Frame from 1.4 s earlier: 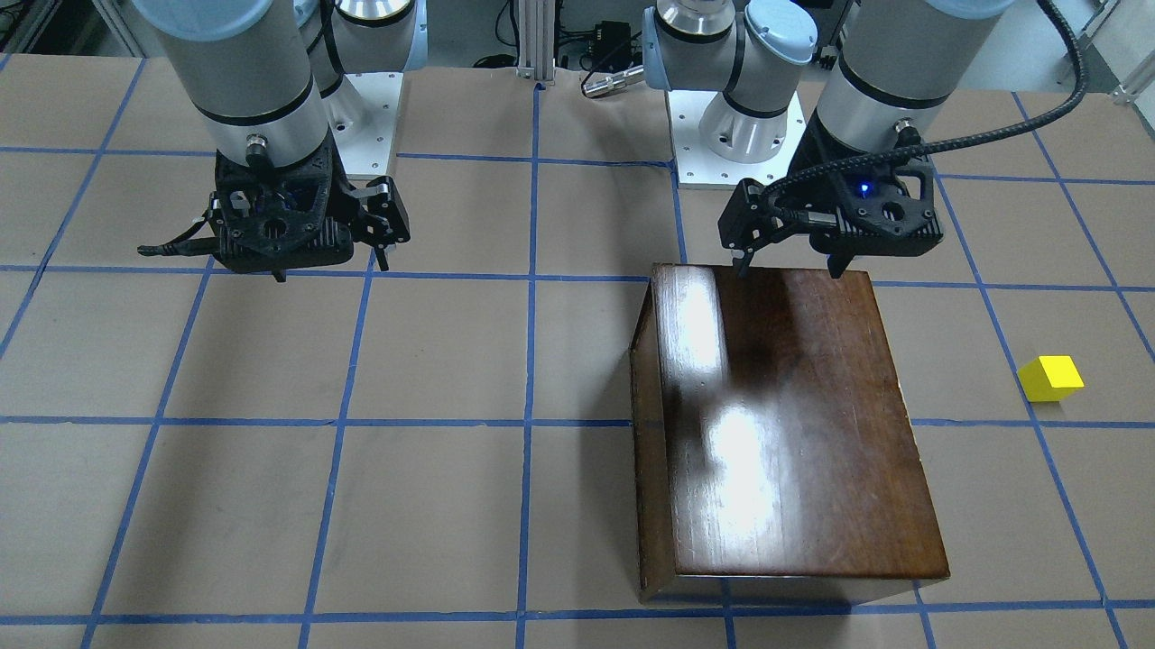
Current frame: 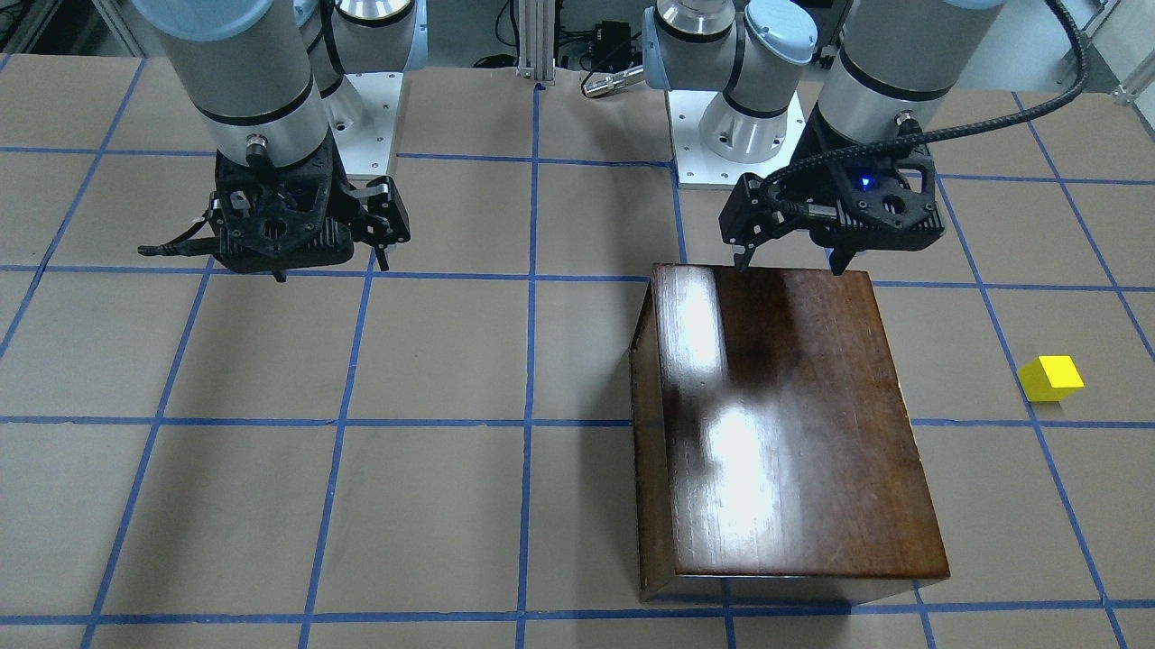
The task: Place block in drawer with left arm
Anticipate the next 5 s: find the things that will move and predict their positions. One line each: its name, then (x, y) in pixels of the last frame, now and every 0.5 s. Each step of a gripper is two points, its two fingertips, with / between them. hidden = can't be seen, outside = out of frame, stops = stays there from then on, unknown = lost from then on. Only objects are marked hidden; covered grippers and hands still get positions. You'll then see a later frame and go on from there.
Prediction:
robot's left gripper: (829, 268)/(742, 266) (888, 264)/(801, 264) (1007, 261)/(929, 273) (1109, 270)/(1034, 273) (1119, 299)/(1049, 291) (1070, 359)/(1012, 349) (1014, 415)/(971, 401) (979, 441)/(944, 423) (944, 451)/(909, 430) (926, 456)/(890, 435) (918, 459)/(884, 440)

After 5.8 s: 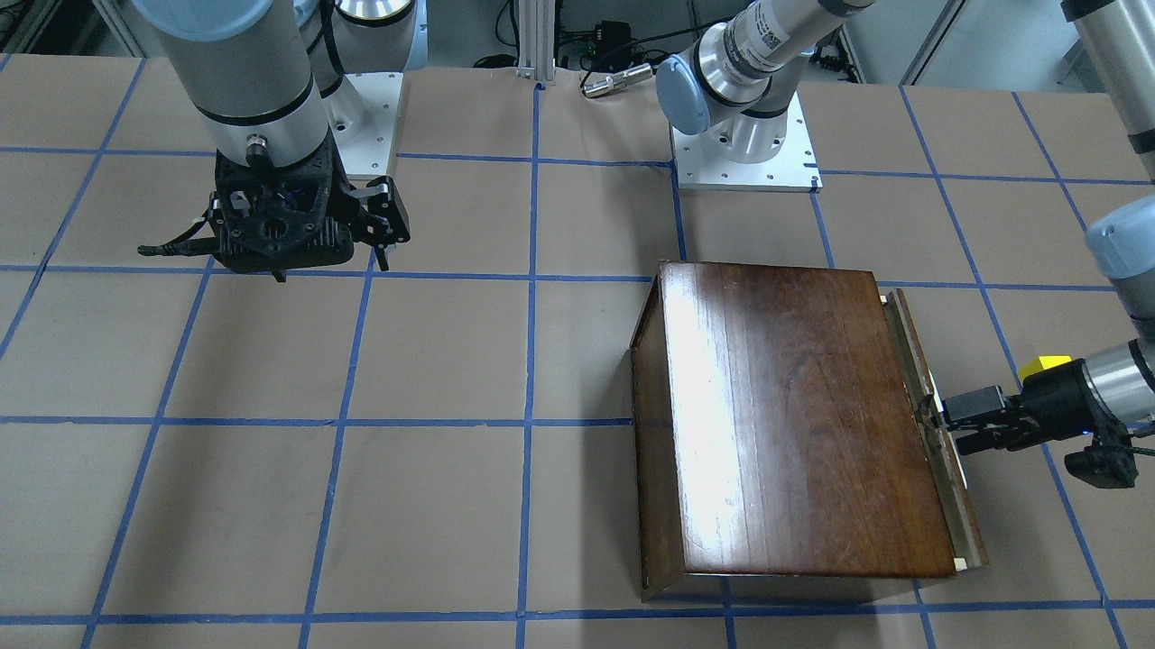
light wooden drawer with dark front: (819, 429) (850, 429) (876, 429) (889, 430) (903, 431) stops
robot's left gripper: (952, 448)/(915, 432) (985, 437)/(948, 424) (1011, 428)/(975, 418) (1032, 422)/(997, 414) (1052, 412)/(1016, 405) (1093, 374)/(1050, 365) (1107, 259)/(1055, 248) (1072, 216)/(1012, 208) (954, 254)/(875, 256) (854, 279)/(767, 280) (838, 281)/(750, 280)

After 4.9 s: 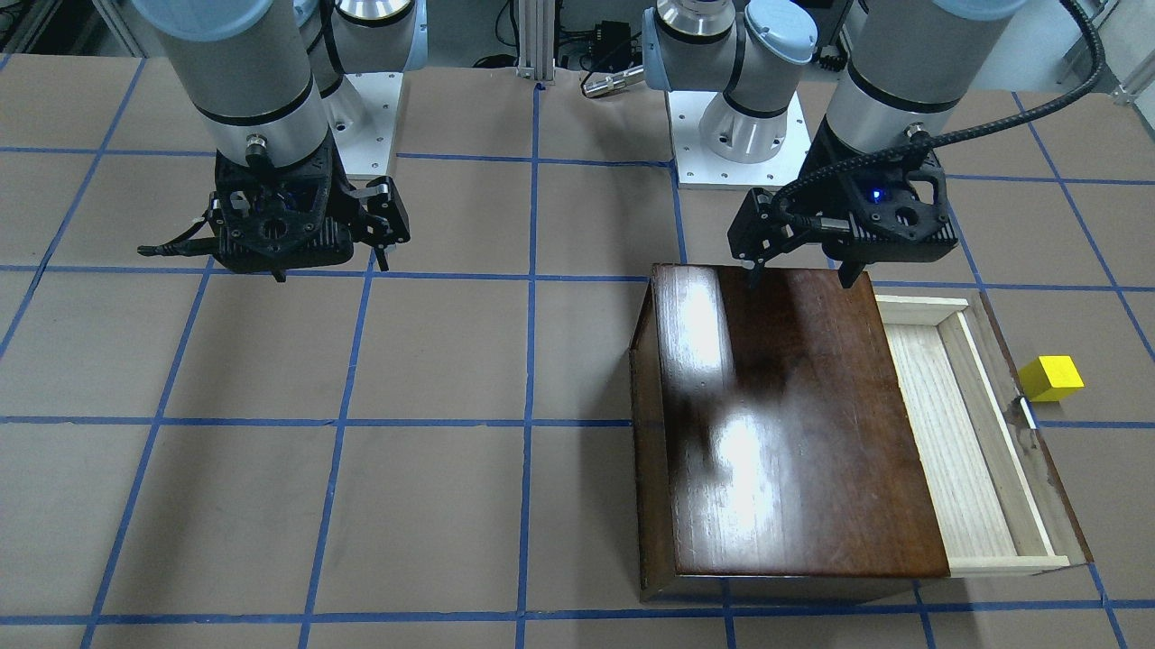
robot's left gripper: (838, 281)/(750, 281) (852, 277)/(763, 276) (965, 293)/(875, 283) (1081, 303)/(995, 275) (1131, 318)/(1064, 267) (1130, 362)/(1087, 303) (1096, 390)/(1069, 332) (1079, 392)/(1055, 336) (1069, 393)/(1046, 338) (1053, 399)/(1031, 346) (1047, 404)/(1025, 353)

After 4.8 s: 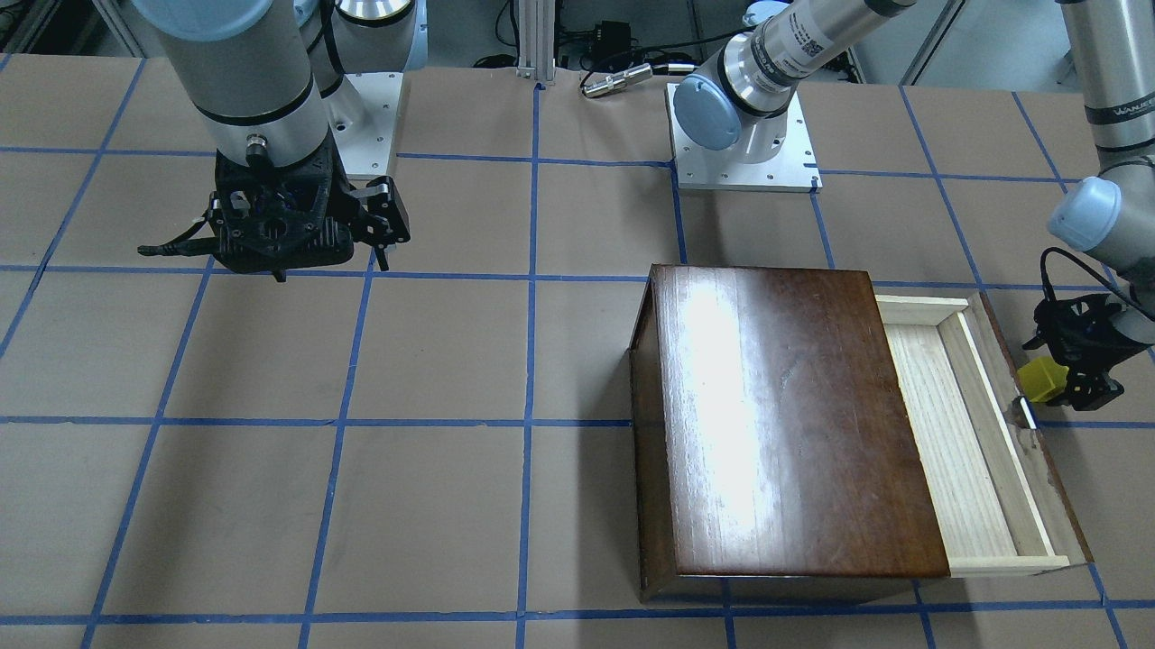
yellow block: (1045, 379) (1043, 379) (1041, 376) (1042, 373) (1056, 370) (1099, 353) (1142, 336) (1057, 367) (986, 389) (940, 396) (928, 399)
robot's left gripper: (1048, 403)/(1026, 351) (1046, 404)/(1026, 355) (1039, 397)/(1027, 366) (1039, 397)/(1026, 366) (1050, 395)/(1036, 364) (1097, 376)/(1080, 343) outside/(1131, 328) (1082, 392)/(1058, 352) (974, 424)/(959, 383) (919, 424)/(909, 384) (930, 432)/(913, 372)

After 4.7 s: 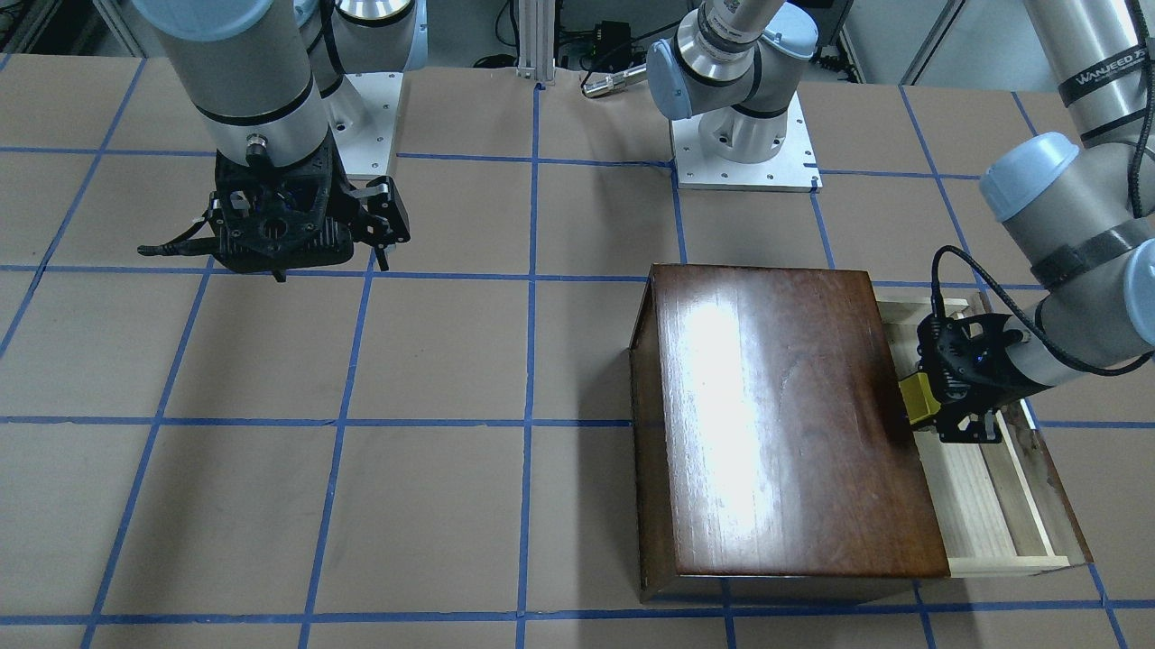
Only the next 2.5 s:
robot's left gripper: (915, 424)/(906, 385) (942, 429)/(922, 360) (976, 352)/(951, 278) (997, 288)/(946, 218) (935, 287)/(853, 238) (868, 285)/(777, 266)

